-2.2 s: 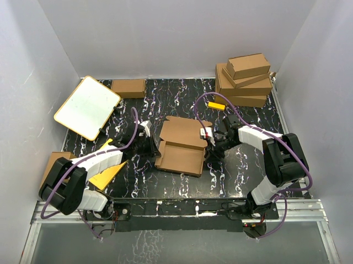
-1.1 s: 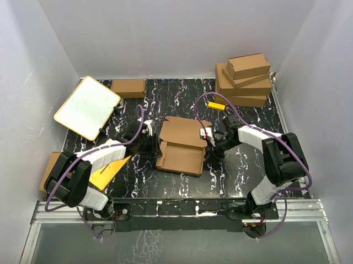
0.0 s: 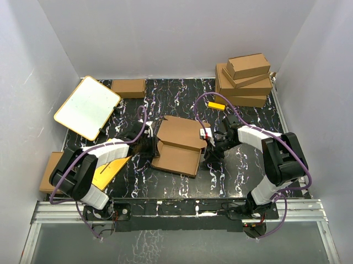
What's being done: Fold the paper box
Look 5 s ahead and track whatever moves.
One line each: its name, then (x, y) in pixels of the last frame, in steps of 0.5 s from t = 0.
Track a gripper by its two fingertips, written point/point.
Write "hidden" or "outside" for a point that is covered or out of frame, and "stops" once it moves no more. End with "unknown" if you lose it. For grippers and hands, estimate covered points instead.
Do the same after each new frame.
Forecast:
robot's left gripper: (156, 156)/(159, 155) (156, 155)/(157, 155) (155, 153)/(158, 153) (153, 152)/(156, 152) (153, 152)/(154, 152) (150, 151)/(152, 152) (149, 152)/(152, 152) (149, 151)/(155, 152) (148, 157)/(151, 157) (147, 156)/(154, 156) (143, 150)/(160, 149)
robot's right gripper: (204, 162)/(204, 158) (204, 162)/(204, 158) (202, 161)/(201, 156) (201, 161)/(201, 156) (201, 161)/(201, 156) (201, 161)/(201, 156) (202, 160)/(202, 156) (202, 160)/(202, 156) (202, 160)/(202, 156) (203, 158)/(203, 153) (221, 139)/(227, 128)

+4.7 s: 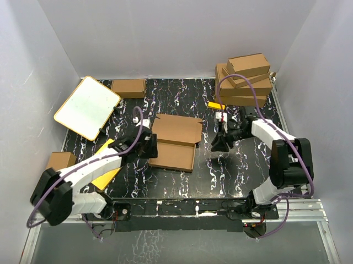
small yellow block: (216, 106) (216, 106) (216, 106) (216, 106) (216, 106) (215, 106) (214, 106) (212, 106) (209, 105) (210, 110) (205, 121)
robot's right gripper: (211, 150)/(211, 144) (223, 133)/(229, 116) (218, 123)/(218, 111) (218, 120)/(220, 109) (217, 115)/(220, 103) (218, 113)/(220, 105) (216, 116)/(219, 107) (212, 116)/(217, 108) (209, 112)/(215, 107) (212, 113)/(215, 110) (206, 125)/(208, 121)

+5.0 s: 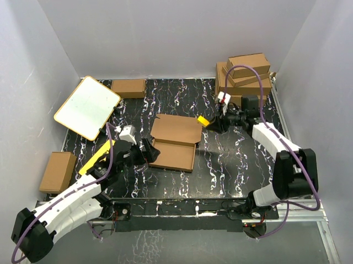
open brown cardboard box: (175, 143) (175, 143) (175, 143) (175, 143) (175, 143) (175, 143) (175, 143) (175, 146) (175, 151) (177, 153) (178, 152)
small yellow block: (205, 122) (185, 139) (176, 152) (178, 155) (178, 155) (178, 155) (178, 155) (177, 158) (179, 166) (186, 169) (186, 168)
robot's left gripper: (143, 153)/(159, 150) (142, 153)/(158, 150) (142, 153)/(158, 149) (142, 152)/(157, 149) (140, 135)/(152, 130) (149, 124)/(156, 122) (156, 126)/(158, 125) (158, 126)/(159, 126) (151, 132)/(152, 132) (152, 140)/(153, 139) (154, 137)/(154, 137)
robot's right gripper: (205, 127)/(207, 123) (185, 145)/(186, 140) (176, 158)/(179, 149) (185, 146)/(189, 131) (201, 137)/(206, 127) (201, 138)/(205, 130) (201, 139)/(205, 131) stops

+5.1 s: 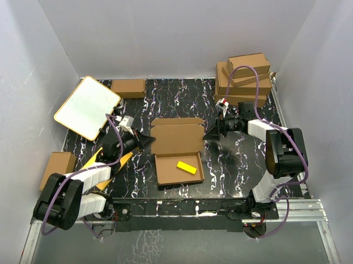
open brown cardboard box: (178, 151) (180, 152) (180, 152) (181, 151) (181, 151) (181, 151) (180, 147) (178, 137) (177, 132) (178, 129) (179, 130)
small yellow block: (186, 168) (190, 169) (191, 168) (192, 166) (192, 166) (192, 166) (191, 161) (189, 151) (187, 145) (188, 142) (188, 142)
robot's left gripper: (155, 138)/(155, 138) (157, 138)/(157, 138) (155, 140)/(157, 140) (145, 134)/(156, 135) (154, 135)/(159, 136) (156, 135)/(157, 135) (157, 132)/(157, 132) (152, 122)/(153, 122) (154, 120)/(155, 120) (155, 118)/(156, 118) (158, 116)/(159, 116)
robot's right gripper: (203, 137)/(206, 132) (202, 134)/(202, 132) (202, 134)/(202, 133) (203, 133)/(203, 132) (203, 133)/(203, 132) (203, 133)/(203, 132) (202, 129)/(202, 129) (195, 116)/(196, 115) (195, 115)/(196, 114) (196, 111)/(198, 110) (198, 112)/(200, 111)

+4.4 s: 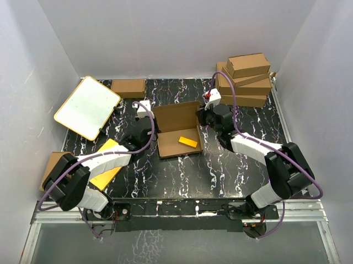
open brown cardboard box: (178, 129) (179, 130) (179, 130) (180, 131) (180, 134) (180, 136) stops
robot's left gripper: (155, 118)/(156, 118) (158, 116)/(159, 116) (158, 118)/(159, 118) (158, 120)/(159, 120) (159, 123)/(160, 123) (159, 127)/(160, 127) (159, 128)/(160, 128) (159, 129)/(160, 129) (158, 130)/(159, 130) stops
robot's right gripper: (196, 112)/(198, 112) (198, 111)/(200, 110) (198, 114)/(200, 113) (198, 117)/(200, 117) (198, 120)/(201, 119) (198, 123)/(201, 122) (197, 123)/(200, 123) (196, 124)/(200, 123) (194, 123)/(198, 123) (193, 122)/(197, 121) (192, 121)/(196, 121)

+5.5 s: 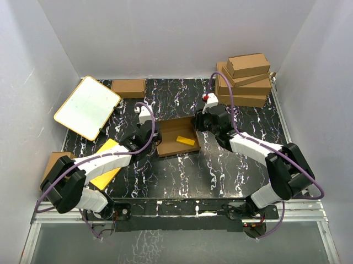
open brown cardboard box: (178, 137) (176, 135) (176, 135) (176, 136) (177, 139) (178, 142) (177, 148) stops
robot's left gripper: (155, 129)/(156, 129) (154, 128)/(155, 127) (154, 127)/(155, 127) (155, 128)/(156, 128) (157, 132)/(158, 132) (158, 140)/(164, 140) (156, 152)/(164, 152) (156, 163)/(166, 165) (163, 145)/(171, 150) (166, 126)/(174, 129) (170, 130)/(175, 131)
robot's right gripper: (191, 121)/(195, 120) (189, 121)/(194, 119) (188, 120)/(193, 119) (189, 122)/(194, 121) (192, 127)/(196, 125) (191, 131)/(196, 129) (189, 134)/(194, 132) (189, 135)/(194, 133) (195, 140)/(200, 136) (203, 149)/(205, 140) (203, 152)/(204, 144)

